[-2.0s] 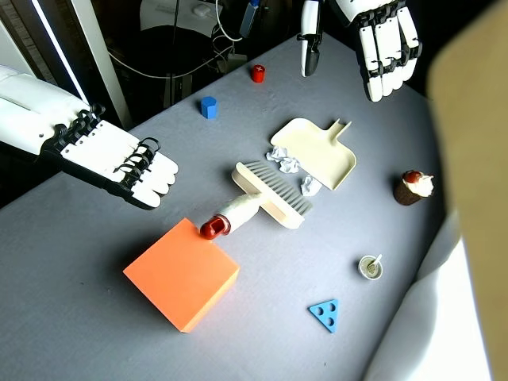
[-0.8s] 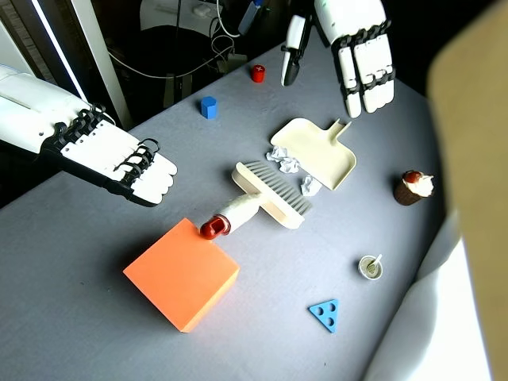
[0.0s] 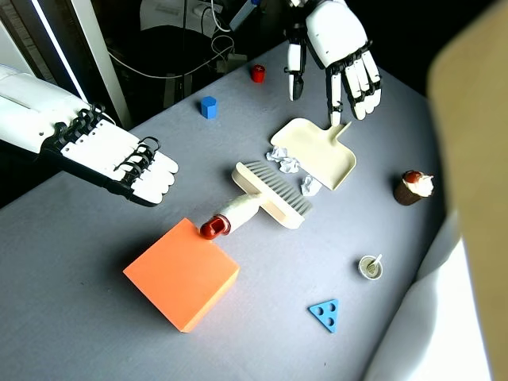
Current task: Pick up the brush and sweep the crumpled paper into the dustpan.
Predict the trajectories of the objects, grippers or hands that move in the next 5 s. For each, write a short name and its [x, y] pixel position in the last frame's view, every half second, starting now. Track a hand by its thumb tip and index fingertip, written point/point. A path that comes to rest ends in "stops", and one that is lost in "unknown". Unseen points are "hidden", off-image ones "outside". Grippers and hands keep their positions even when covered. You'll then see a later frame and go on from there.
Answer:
cream dustpan: [315, 152] [315, 152] [315, 152] [315, 153] [315, 153] [315, 154] [314, 153] [306, 144] [313, 148] [316, 153] [315, 157]
left robot hand: [110, 151]/[157, 201] [110, 151]/[158, 200] [110, 151]/[158, 199] [109, 151]/[159, 198] [109, 151]/[158, 198] [108, 151]/[158, 198] [110, 151]/[160, 196] [110, 155]/[159, 195] [121, 150]/[174, 168] [135, 156]/[193, 154] [152, 176]/[213, 166]
right robot hand: [294, 98]/[335, 124] [298, 104]/[337, 128] [301, 110]/[338, 132] [304, 116]/[340, 136] [306, 119]/[341, 138] [308, 121]/[341, 141] [307, 123]/[339, 140] [313, 120]/[330, 129] [322, 122]/[339, 132] [326, 126]/[343, 137] [326, 131]/[342, 142]

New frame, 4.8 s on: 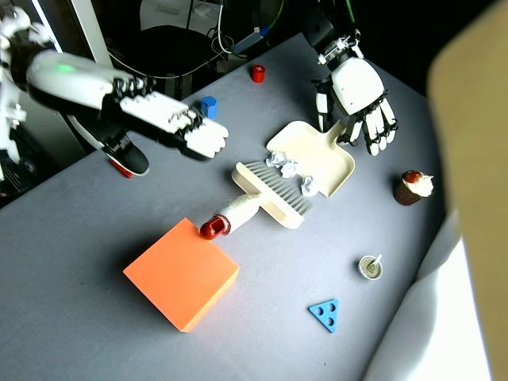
cream brush with red-tipped handle: [260, 198] [260, 198] [260, 198] [260, 198] [260, 198] [260, 198] [260, 199] [257, 199] [247, 197] [248, 194] [280, 173]
cream dustpan: [313, 156] [319, 158] [320, 159] [318, 159] [319, 161] [321, 163] [321, 164] [320, 164] [317, 165] stops
crumpled paper ball: [310, 187] [311, 187] [311, 187] [310, 187] [309, 187] [308, 187] [308, 187] [306, 187] [299, 183] [299, 183] hidden
orange box: [182, 275] [182, 275] [182, 275] [182, 275] [182, 275] [182, 275] [182, 275] [181, 278] [184, 284] [188, 289] [191, 288]
left robot hand: [144, 170]/[210, 156] [164, 186]/[219, 181] [190, 192]/[243, 191] [214, 202]/[268, 204] [225, 208]/[283, 218] [231, 213]/[292, 230] [234, 220]/[291, 240] [235, 233]/[273, 253] [228, 244]/[238, 243] [239, 235]/[235, 229] [288, 215]/[266, 194]
right robot hand: [324, 130]/[340, 141] [330, 131]/[346, 142] [332, 132]/[349, 143] [331, 133]/[347, 144] [334, 135]/[350, 146] [336, 137]/[352, 147] [337, 137]/[352, 148] [336, 137]/[351, 148] [332, 138]/[348, 149] stops

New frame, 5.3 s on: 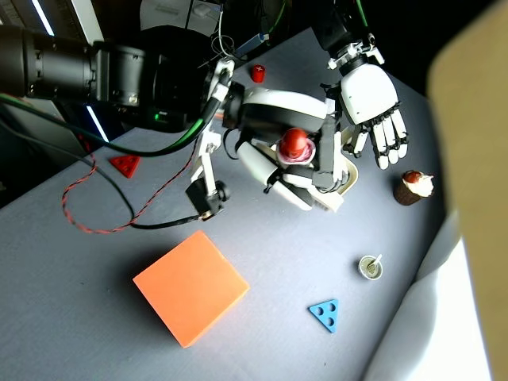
cream brush with red-tipped handle: [299, 165] [293, 166] [294, 161] [297, 157] [304, 151] [306, 146] [299, 146] [307, 144] [307, 146] [286, 155] [258, 160]
left robot hand: [308, 207]/[287, 180] [296, 207]/[284, 179] [302, 198]/[290, 170] [309, 187]/[298, 160] [319, 176]/[305, 154] [321, 173]/[304, 154] [318, 181]/[298, 158] [320, 172]/[305, 155] [321, 177]/[304, 163] [301, 197]/[278, 177] [259, 195]/[252, 183]
right robot hand: [332, 139]/[346, 149] [329, 140]/[343, 148] [330, 139]/[344, 148] [331, 138]/[346, 148] [333, 138]/[348, 148] [333, 138]/[348, 148] [333, 138]/[348, 148] [334, 138]/[349, 148] [334, 138]/[349, 148] [333, 138]/[349, 148] [334, 136]/[364, 154]

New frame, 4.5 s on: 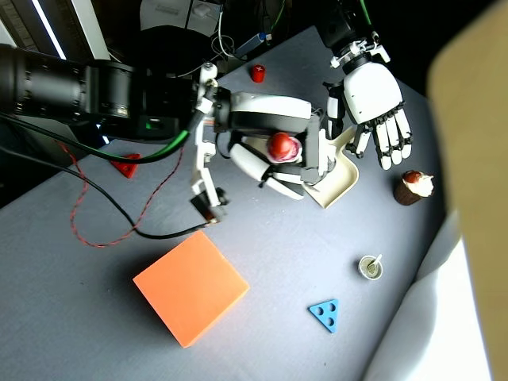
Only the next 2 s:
cream brush with red-tipped handle: [286, 155] [258, 160] [230, 166] [202, 171] [193, 190]
left robot hand: [301, 197]/[278, 177] [259, 195]/[252, 183] [218, 193]/[225, 189] [176, 190]/[199, 195] [172, 171]/[249, 209]
right robot hand: [333, 138]/[349, 148] [334, 136]/[364, 154] [335, 134]/[379, 160] [337, 132]/[395, 165] [332, 113]/[396, 148]

